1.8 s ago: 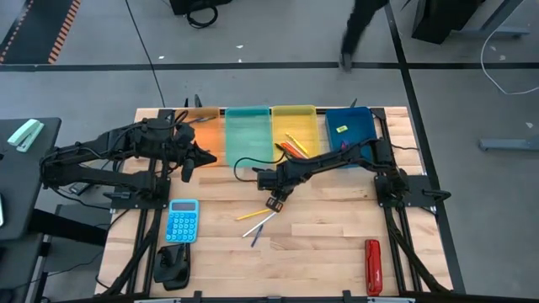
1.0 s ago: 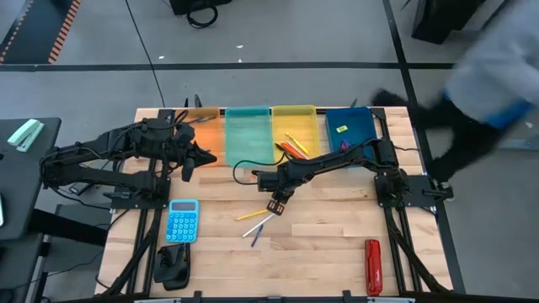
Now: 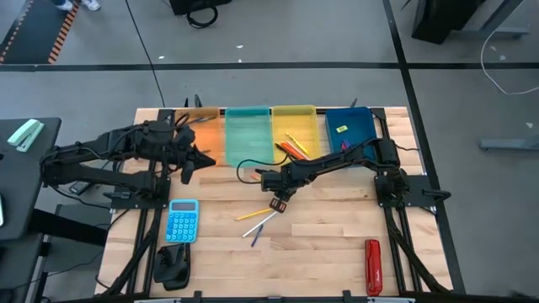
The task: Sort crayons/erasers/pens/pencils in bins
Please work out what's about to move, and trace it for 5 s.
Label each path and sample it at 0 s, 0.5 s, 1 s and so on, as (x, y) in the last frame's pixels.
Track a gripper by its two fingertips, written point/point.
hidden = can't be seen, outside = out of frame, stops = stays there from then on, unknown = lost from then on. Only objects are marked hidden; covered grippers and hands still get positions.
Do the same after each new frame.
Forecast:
yellow pencil: (269, 185) (269, 185) (264, 176) (257, 139) (256, 125) (252, 131) (257, 134) (262, 137) stops
robot's left gripper: (216, 163)/(216, 163) (216, 165)/(216, 165) (216, 163)/(216, 163) (217, 159)/(217, 160) (219, 159)/(219, 160) (227, 161)/(227, 162) (227, 163)/(227, 163) (227, 162)/(227, 162) (221, 161)/(221, 162) (216, 164)/(216, 165) (216, 164)/(216, 165)
robot's right gripper: (282, 196)/(283, 193) (278, 196)/(279, 194) (272, 185)/(273, 184) (263, 153)/(264, 153) (260, 139)/(261, 139) (257, 144)/(258, 144) (256, 146)/(260, 144) (246, 172)/(248, 166) (271, 202)/(271, 196) (281, 212)/(281, 206) (282, 210)/(283, 205)

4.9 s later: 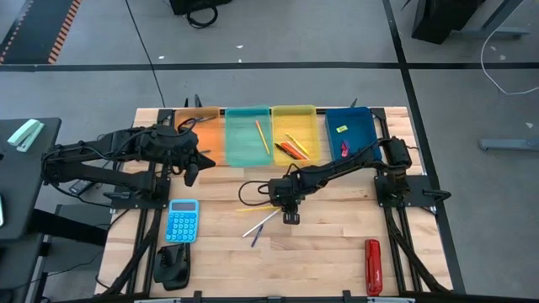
yellow pencil: (259, 209) (257, 206) (256, 204) (255, 199) (253, 182) (248, 157) (243, 132) (248, 139) (247, 142) (244, 144) (242, 145)
robot's right gripper: (283, 211)/(283, 205) (278, 208)/(278, 202) (282, 209)/(282, 205) (274, 206)/(274, 204) (252, 189)/(253, 188) (256, 134)/(257, 133) (253, 146)/(254, 146) (257, 155)/(259, 154) (257, 155)/(260, 154) (252, 152)/(259, 150) (253, 142)/(260, 139)

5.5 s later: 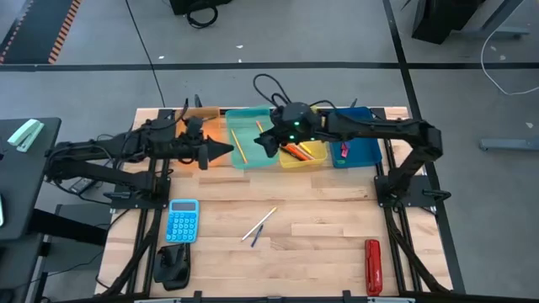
white pencil: (259, 224) (259, 224) (259, 224) (259, 224) (259, 224) (259, 224) (259, 224) (259, 224) (257, 222) (256, 195) (255, 164)
robot's left gripper: (234, 148)/(234, 148) (260, 152)/(260, 152) (277, 173)/(277, 174) (277, 190)/(280, 193) (275, 200)/(277, 203) (274, 205)/(278, 209) (271, 209)/(276, 214) (270, 209)/(273, 213) (271, 210)/(272, 211) (273, 207)/(274, 208) (271, 166)/(272, 167)
robot's right gripper: (255, 141)/(260, 136) (280, 132)/(285, 125) (308, 138)/(311, 128) (315, 126)/(320, 117) stops

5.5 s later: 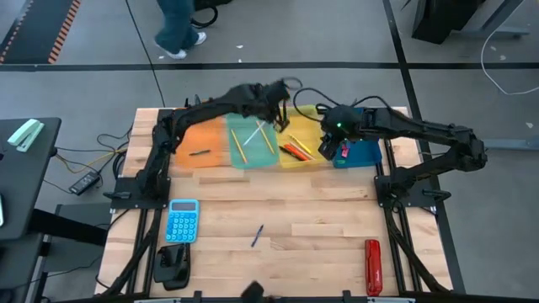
robot's left gripper: (270, 116)/(272, 117) (260, 120)/(261, 121) (258, 120)/(260, 120) (258, 120)/(261, 121) (257, 119)/(260, 120) (258, 120)/(262, 121) (255, 114)/(262, 117) (254, 112)/(264, 118) (256, 112)/(265, 118) (267, 114)/(276, 118) (281, 137)/(286, 138)
robot's right gripper: (320, 138)/(326, 130) (319, 134)/(325, 127) (324, 125)/(330, 118) (323, 123)/(331, 117) (322, 121)/(329, 116) (323, 123)/(330, 117) (322, 122)/(330, 117) (320, 108)/(328, 102) (327, 89)/(337, 85) (315, 104)/(322, 100) (313, 138)/(320, 133)

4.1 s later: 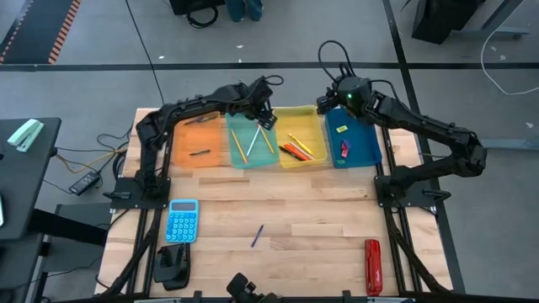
robot's left gripper: (257, 113)/(266, 119) (269, 115)/(277, 119) (285, 146)/(290, 148) (287, 165)/(289, 166) (289, 175)/(289, 176) (262, 200)/(264, 201) (258, 219)/(265, 223) (253, 232)/(258, 236) stops
robot's right gripper: (327, 89)/(337, 85) (314, 111)/(321, 107) (312, 142)/(318, 137) (307, 157)/(312, 152) (307, 163)/(311, 157) (323, 144)/(328, 138) (331, 150)/(337, 145) (328, 157)/(333, 150) stops

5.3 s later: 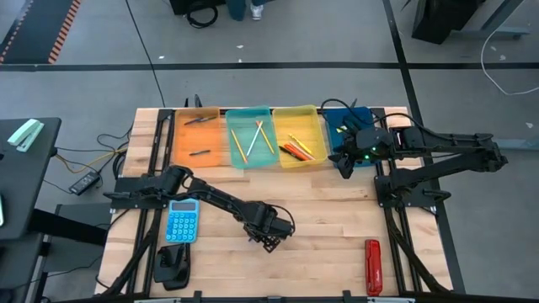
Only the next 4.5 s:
blue crayon: (254, 231) hidden hidden hidden hidden hidden (195, 135) (202, 139) (206, 143) (206, 143)
robot's left gripper: (256, 232)/(257, 233) (260, 228)/(261, 229) (252, 200)/(253, 202) (236, 162)/(237, 164) (224, 133)/(225, 134) (199, 127)/(200, 128) (193, 137)/(195, 138) (193, 136)/(198, 138) (219, 137)/(224, 140) (234, 143)/(238, 147)
robot's right gripper: (329, 158)/(333, 151) (331, 159)/(336, 152) (333, 151)/(338, 144) (333, 150)/(339, 142) (337, 152)/(343, 144) (344, 152)/(351, 144) (342, 157)/(348, 150) (339, 163)/(346, 159) (315, 157)/(323, 153) (309, 160)/(317, 159)

